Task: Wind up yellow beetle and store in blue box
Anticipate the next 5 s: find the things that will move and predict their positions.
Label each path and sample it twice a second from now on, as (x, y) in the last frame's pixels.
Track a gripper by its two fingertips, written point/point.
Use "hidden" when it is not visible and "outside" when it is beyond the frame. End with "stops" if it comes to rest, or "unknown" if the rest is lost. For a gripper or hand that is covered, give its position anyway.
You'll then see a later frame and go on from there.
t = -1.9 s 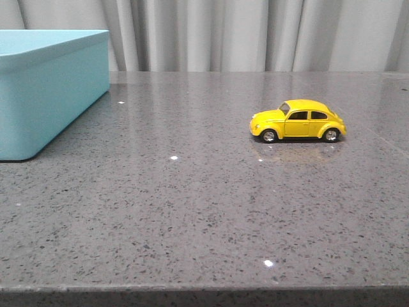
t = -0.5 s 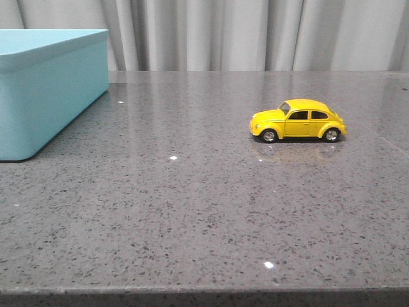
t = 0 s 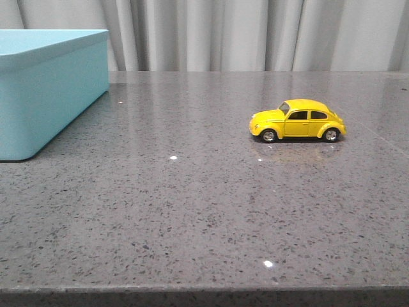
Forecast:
yellow toy beetle car: (298, 121) (298, 121) (298, 121) (298, 121) (298, 121) (298, 121) (298, 121) (303, 121) (379, 120) (301, 121) (179, 122)
robot's right gripper: outside outside outside (309, 3)/(347, 14) (274, 54)/(312, 63) (260, 87)/(309, 96) (272, 95)/(314, 101) (272, 102)/(314, 107) (353, 104)/(400, 100) (399, 10)/outside outside

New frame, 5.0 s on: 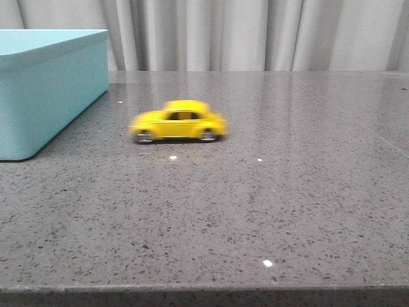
yellow toy beetle car: (179, 122) (124, 123) (91, 123) (91, 123) (91, 123) (91, 123) (102, 108) (120, 83) hidden (5, 6) hidden
robot's left gripper: outside outside outside outside (108, 79)/(120, 98) (100, 102)/(107, 124) (98, 102)/(103, 124) (106, 93)/(110, 107) outside outside outside

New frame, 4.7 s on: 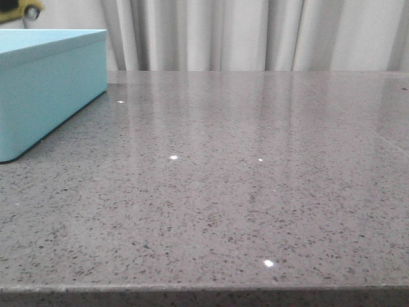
robot's left gripper: outside/(6, 5) outside/(7, 84) outside/(16, 88) outside outside stops

